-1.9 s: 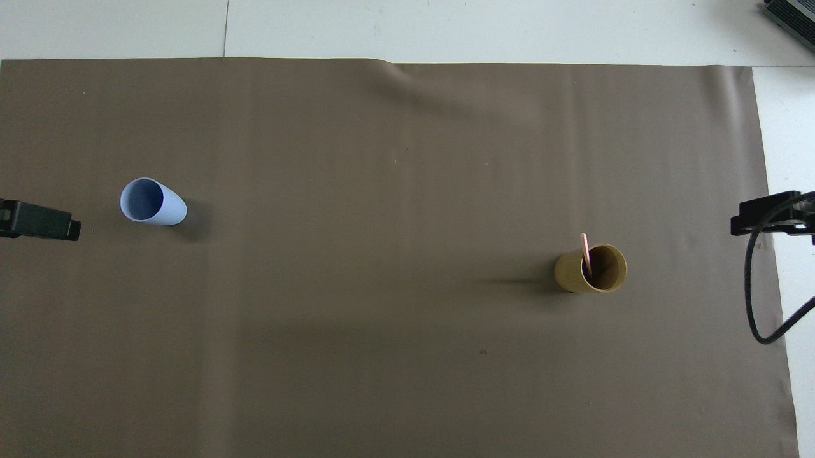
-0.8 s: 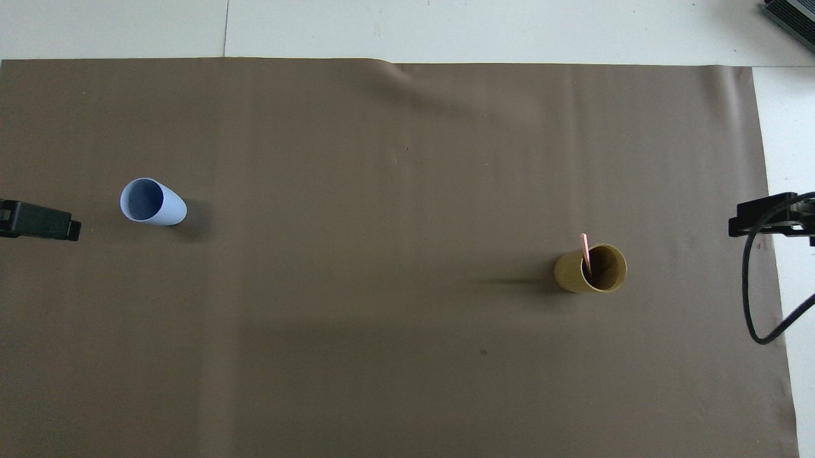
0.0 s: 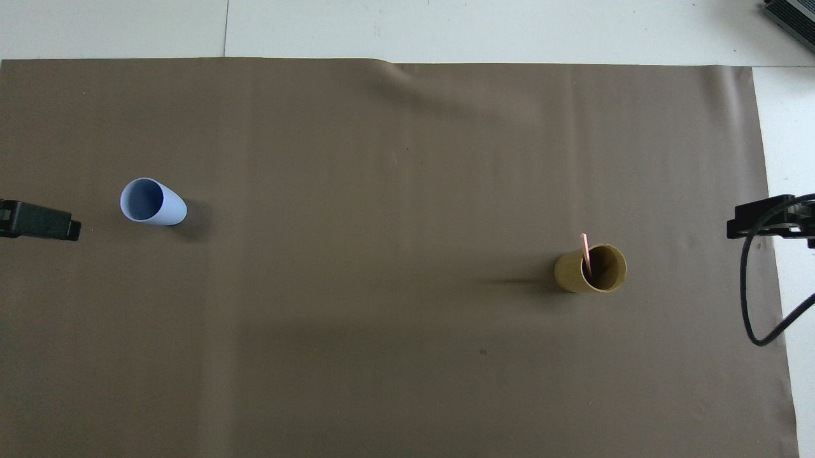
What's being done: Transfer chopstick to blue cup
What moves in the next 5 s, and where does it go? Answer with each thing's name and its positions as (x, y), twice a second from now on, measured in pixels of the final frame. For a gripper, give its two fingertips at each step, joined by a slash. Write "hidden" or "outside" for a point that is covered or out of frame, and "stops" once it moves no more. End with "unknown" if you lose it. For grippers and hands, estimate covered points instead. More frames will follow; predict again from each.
robot's left gripper: (70, 230)/outside (70, 230)/outside (70, 230)/outside (70, 230)/outside (70, 230)/outside (70, 230)/outside (70, 230)/outside (70, 230)/outside (67, 231)/outside (51, 234)/outside (45, 230)/outside
robot's right gripper: (810, 238)/(734, 230) (810, 240)/(734, 231) (804, 234)/(728, 226) (780, 221)/(707, 216) (772, 218)/(701, 213) (780, 247)/(707, 242) (813, 264)/(736, 257) (812, 264)/(735, 257) (812, 263)/(735, 257) (809, 261)/(733, 260) (804, 256)/(730, 258)

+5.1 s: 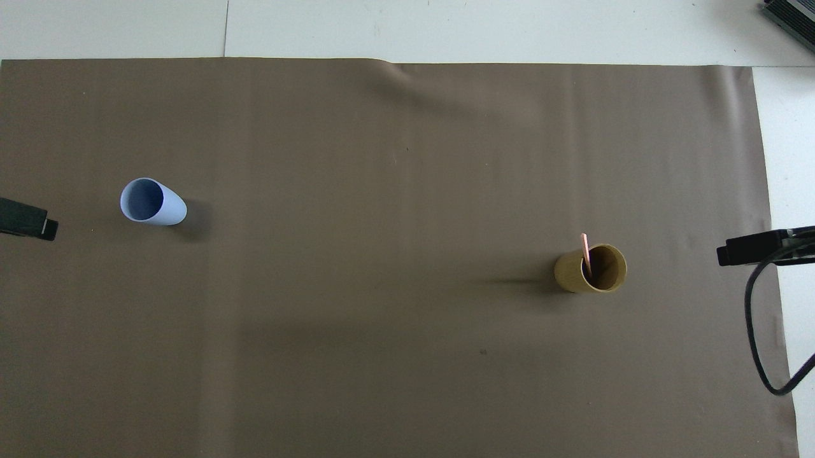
blue cup: (153, 202) (153, 202) (153, 202) (153, 202) (159, 202) (202, 205) (300, 225) (364, 253) (407, 268) (417, 271) (419, 271)
pink chopstick: (587, 257) (587, 257) (587, 257) (587, 257) (587, 257) (587, 257) (587, 257) (585, 255) (590, 252) (619, 248) (633, 245)
robot's left gripper: (46, 229)/outside (88, 199)/(20, 196) (125, 198)/(70, 197) (155, 205)/(113, 206) (135, 205)/(133, 205) (174, 201)/(172, 201) (298, 231)/(296, 231) (353, 260)/(351, 260) (394, 272)/(392, 272) (400, 270)/(395, 271) (422, 256)/(377, 260)
robot's right gripper: (796, 252)/(724, 256) (785, 249)/(715, 258) (731, 231)/(684, 270) (625, 219)/(590, 261) (600, 225)/(570, 265) (594, 225)/(565, 263) (587, 233)/(575, 248) (581, 237)/(577, 243) (583, 231)/(580, 234) (621, 221)/(618, 225) (659, 216)/(655, 220)

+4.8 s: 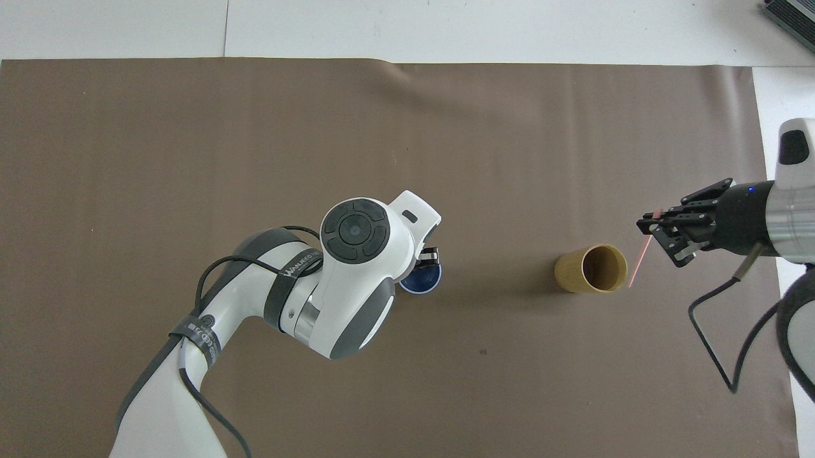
pink chopstick: (644, 248) (618, 240) (576, 231) (466, 227) (419, 228) (419, 238) (410, 247) stops
robot's left gripper: (414, 263)/(386, 266) (403, 240)/(352, 246) (266, 204)/(205, 203) (104, 189)/(28, 179) (45, 211)/outside (35, 226)/outside (32, 229)/outside (34, 232)/outside stops
robot's right gripper: (645, 221)/(642, 225) (671, 210)/(667, 214) (580, 201)/(575, 204) (463, 200)/(458, 202) (414, 199)/(410, 201) (417, 213)/(412, 216) (432, 208)/(401, 226) (465, 198)/(410, 220) (582, 191)/(515, 205) (664, 192)/(586, 199) (798, 199)/(713, 187)

